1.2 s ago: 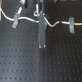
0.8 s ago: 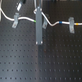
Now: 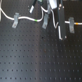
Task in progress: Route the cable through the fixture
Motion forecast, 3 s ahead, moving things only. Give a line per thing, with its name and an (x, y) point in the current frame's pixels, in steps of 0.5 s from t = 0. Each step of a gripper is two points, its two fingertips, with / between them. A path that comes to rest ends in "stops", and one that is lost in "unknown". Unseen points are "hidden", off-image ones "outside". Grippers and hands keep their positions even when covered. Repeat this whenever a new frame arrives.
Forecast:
white cable with colored bands: (42, 17) (42, 16) (41, 16) (41, 15) (40, 16) (40, 16) (40, 18)
robot gripper: (49, 14)/(48, 12) (45, 11)/(45, 9) (42, 10)/(42, 8) (40, 9)/(40, 8) (38, 10)/(39, 9) (38, 12)/(38, 11) (39, 17)/(39, 15)

